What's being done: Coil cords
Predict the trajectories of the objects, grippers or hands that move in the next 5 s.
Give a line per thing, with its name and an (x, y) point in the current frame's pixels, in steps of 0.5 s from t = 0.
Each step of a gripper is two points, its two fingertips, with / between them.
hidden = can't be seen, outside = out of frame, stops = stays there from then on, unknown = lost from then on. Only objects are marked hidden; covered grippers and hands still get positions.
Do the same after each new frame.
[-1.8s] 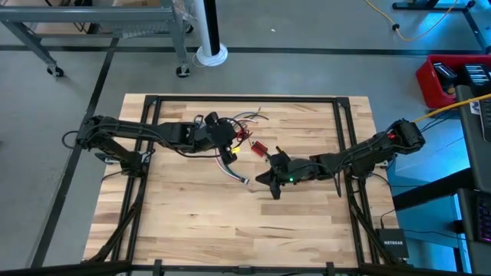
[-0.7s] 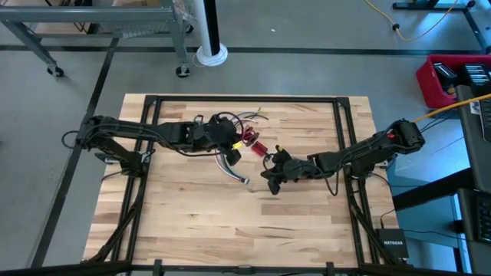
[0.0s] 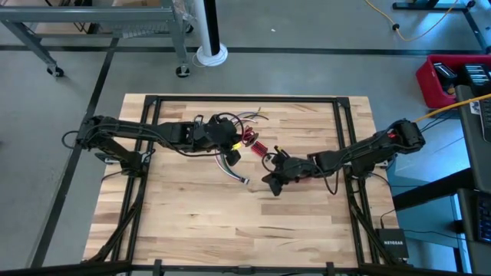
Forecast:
black round device with red wires: (250, 138) (251, 138) (251, 138) (252, 138) (246, 146) (239, 159) (239, 168) (238, 174) (240, 176) (242, 177) (244, 179)
robot's left gripper: (242, 136)/(242, 136) (243, 136)/(243, 136) (244, 136)/(244, 136) (245, 136)/(245, 136) (240, 143)/(240, 143) (232, 156)/(232, 156) (232, 164)/(232, 164) (231, 170)/(231, 170) (232, 174)/(232, 174) (232, 175)/(232, 175) (236, 174)/(236, 174)
robot's right gripper: (262, 179)/(263, 179) (263, 175)/(263, 174) (264, 170)/(265, 169) (264, 170)/(265, 169) (261, 175)/(262, 174) (259, 170)/(260, 170) (259, 175)/(260, 174) (255, 183)/(261, 181) (239, 172)/(245, 168) (244, 172)/(252, 167) (249, 180)/(255, 175)

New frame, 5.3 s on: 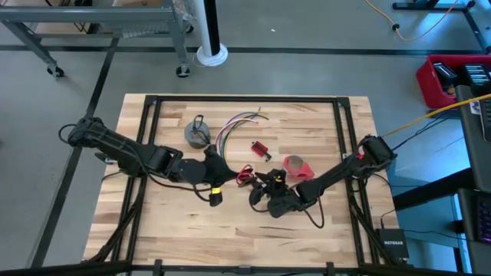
black round device with red wires: (246, 179) (246, 179) (246, 179) (246, 178) (239, 170) (242, 166) (250, 161) (245, 164) (236, 173) (235, 183) (236, 187)
robot's left gripper: (238, 174)/(238, 174) (238, 176)/(238, 176) (240, 179)/(240, 179) (239, 175)/(239, 175) (229, 166)/(229, 166) (232, 163)/(232, 163) (244, 160)/(244, 160) (239, 161)/(239, 161) (230, 172)/(230, 172) (227, 181)/(227, 181) (226, 187)/(226, 187)
robot's right gripper: (249, 177)/(254, 173) (249, 174)/(255, 171) (249, 174)/(255, 171) (250, 178)/(250, 178) (243, 183)/(243, 183) (237, 190)/(237, 190) (233, 193)/(233, 193) (226, 203)/(226, 203) (232, 194)/(232, 194) (240, 183)/(240, 183) (246, 177)/(246, 177)

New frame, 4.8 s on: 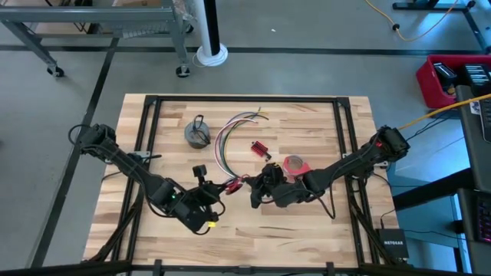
black round device with red wires: (235, 186) (237, 187) (236, 183) (234, 179) (238, 175) (249, 170) (255, 168) (256, 169) (255, 168) (252, 167) (249, 165)
robot's left gripper: (226, 185)/(226, 185) (228, 186)/(228, 186) (229, 182)/(229, 182) (222, 177)/(222, 177) (232, 175)/(232, 175) (243, 169)/(243, 169) (250, 163)/(250, 163) (255, 165)/(255, 165) (251, 171)/(251, 171) (246, 177)/(246, 177) (244, 183)/(244, 183)
robot's right gripper: (245, 178)/(245, 178) (247, 177)/(247, 177) (243, 182)/(243, 182) (243, 188)/(243, 188) (250, 181)/(250, 181) (249, 181)/(249, 181) (248, 181)/(248, 181) (243, 183)/(243, 183) (243, 183)/(243, 183) (244, 182)/(244, 182) (246, 178)/(246, 178)

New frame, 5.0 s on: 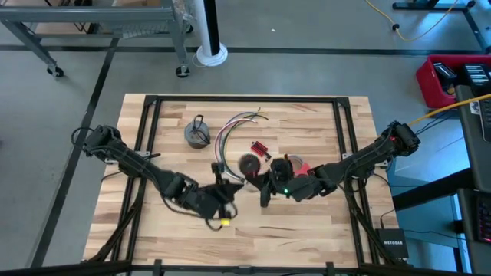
black round device with red wires: (249, 165) (251, 181) (254, 196) (253, 200) (256, 199) (258, 199) (261, 198) (264, 197) stops
robot's left gripper: (244, 183)/(244, 183) (245, 188)/(245, 188) (244, 185)/(244, 185) (243, 180)/(243, 180) (241, 180)/(241, 180) (240, 181)/(240, 181) (216, 177)/(216, 177) (202, 182)/(202, 182) (175, 170)/(175, 170) (174, 145)/(174, 145) (192, 163)/(192, 163)
robot's right gripper: (246, 178)/(246, 178) (247, 176)/(247, 176) (252, 181)/(252, 181) (245, 203)/(245, 203) (259, 223)/(259, 223) (278, 212)/(278, 212) (286, 221)/(286, 221) (293, 207)/(293, 207) (291, 203)/(291, 203) (290, 200)/(290, 200) (289, 206)/(289, 206)

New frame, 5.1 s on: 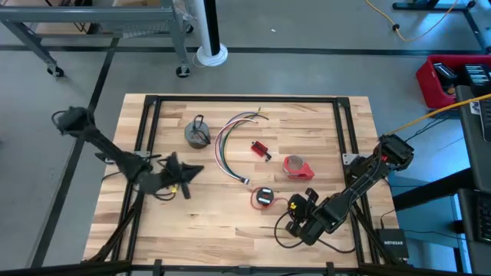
robot's left gripper: (201, 167)/(201, 167) (217, 161)/(217, 161) (223, 172)/(223, 172) (241, 179)/(241, 179) (249, 181)/(249, 181) (259, 187)/(259, 187) (258, 188)/(258, 188) (257, 190)/(257, 190) (260, 190)/(260, 190) stops
robot's right gripper: (288, 208)/(288, 208) (288, 211)/(288, 211) (295, 204)/(295, 204) (291, 196)/(291, 196) (283, 193)/(283, 193) (281, 194)/(281, 194) (276, 187)/(276, 187) (268, 183)/(268, 183) (259, 183)/(259, 183) stops

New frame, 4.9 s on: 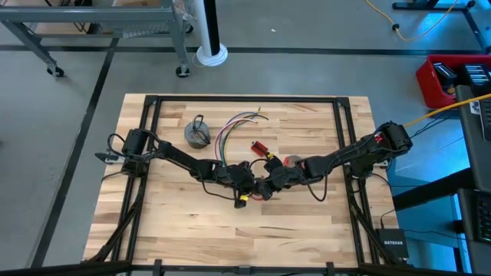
robot's left gripper: (259, 190)/(259, 191) (260, 180)/(260, 187) (263, 175)/(263, 182) (264, 178)/(264, 182) (265, 172)/(265, 172) (261, 170)/(261, 170) stops

